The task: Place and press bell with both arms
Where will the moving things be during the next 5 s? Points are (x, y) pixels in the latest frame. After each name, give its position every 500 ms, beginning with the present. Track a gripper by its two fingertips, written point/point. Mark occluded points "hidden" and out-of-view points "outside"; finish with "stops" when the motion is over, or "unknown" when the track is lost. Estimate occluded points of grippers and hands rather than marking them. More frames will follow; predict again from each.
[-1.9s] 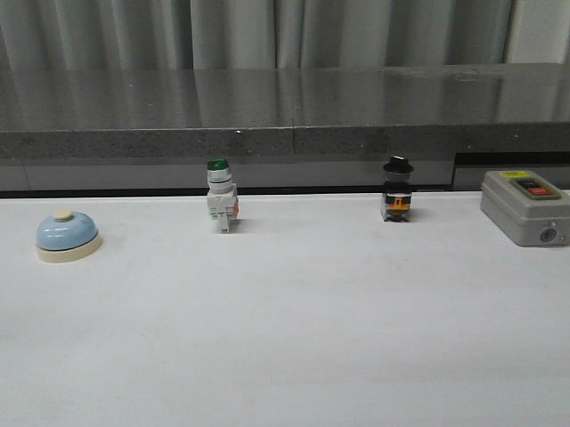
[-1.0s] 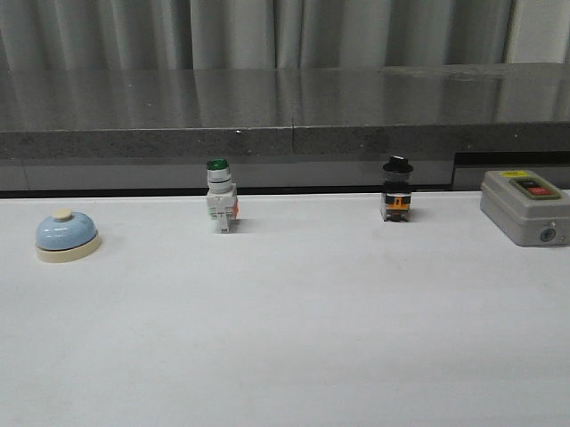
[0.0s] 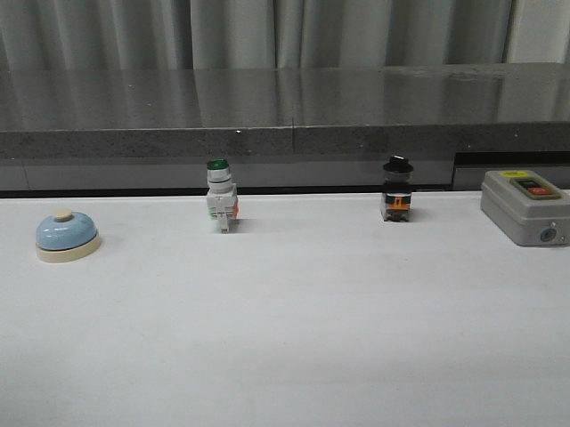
blue bell with cream base: (68, 238) (68, 238) (68, 238) (68, 238) (68, 238) (68, 238) (66, 237) (72, 178) (167, 169) (301, 225) (304, 274)
left gripper: outside outside outside (1, 137)/(58, 134) (7, 189)/(88, 185) (20, 225)/(95, 222) (33, 238)/(93, 237) (41, 176)/(98, 178) (134, 162)/(193, 171) (271, 215)/(327, 232) (274, 263)/(329, 285)

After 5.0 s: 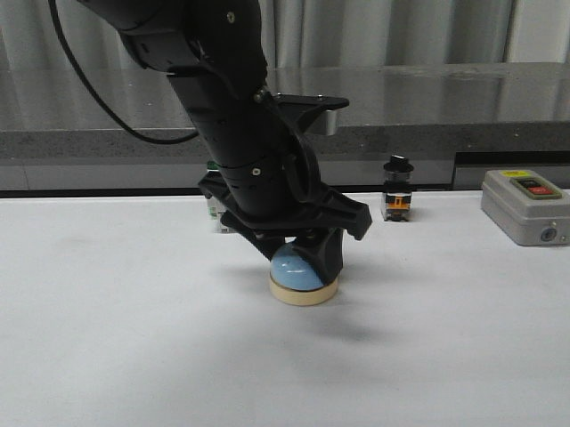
left gripper: (274, 263)/(329, 285) (273, 263)/(329, 285) (269, 262)/(335, 285) (270, 149)/(340, 160) (147, 34)/(218, 31) outside outside outside outside outside outside

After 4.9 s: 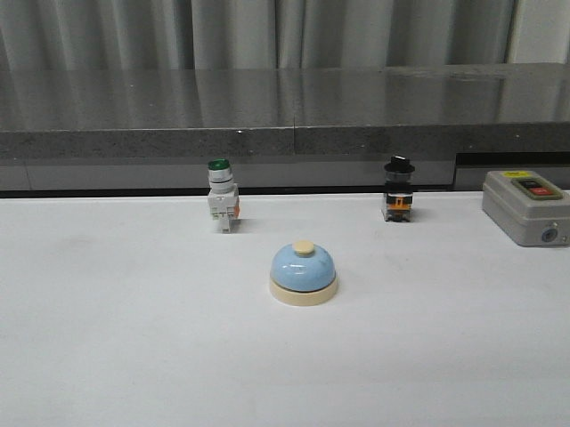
right gripper: outside outside outside outside outside outside outside outside outside (371, 180)/(378, 184) (335, 221)/(341, 224)

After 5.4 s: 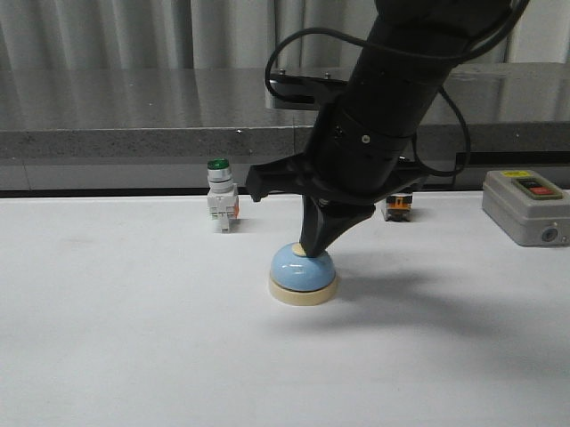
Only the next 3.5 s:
right gripper: (306, 254)/(313, 257) (376, 140)/(383, 144) outside outside outside outside outside outside

